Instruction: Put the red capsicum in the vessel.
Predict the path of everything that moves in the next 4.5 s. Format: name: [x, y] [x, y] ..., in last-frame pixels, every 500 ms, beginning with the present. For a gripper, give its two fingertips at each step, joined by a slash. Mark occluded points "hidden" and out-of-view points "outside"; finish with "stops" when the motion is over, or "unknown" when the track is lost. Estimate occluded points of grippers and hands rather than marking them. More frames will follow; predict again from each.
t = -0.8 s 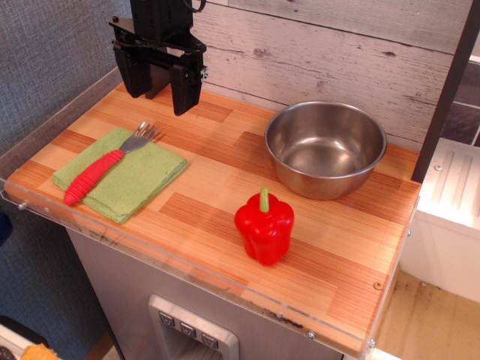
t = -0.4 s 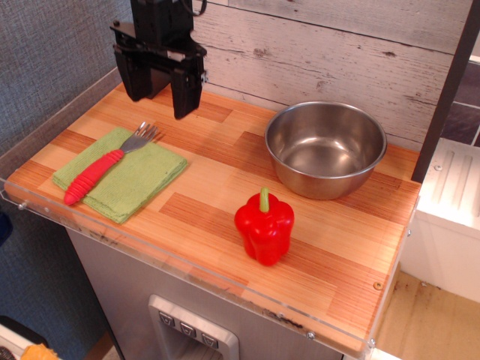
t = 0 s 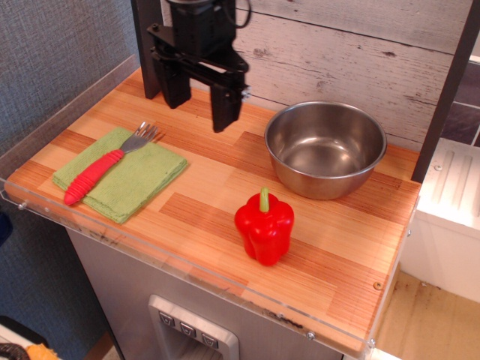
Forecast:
red capsicum: [265, 227] [265, 227] [265, 227] [265, 228] [266, 228] [272, 217] [299, 160] [327, 103] [327, 121] [323, 155]
black robot gripper: [176, 106]/[219, 130] [197, 137]/[242, 165] [219, 168]/[265, 200] [235, 187]/[273, 214] [247, 198]/[271, 214] [262, 195]/[275, 202] [290, 136]/[303, 142] [318, 78]/[332, 82] [317, 88]/[337, 96] [304, 92]/[342, 109]

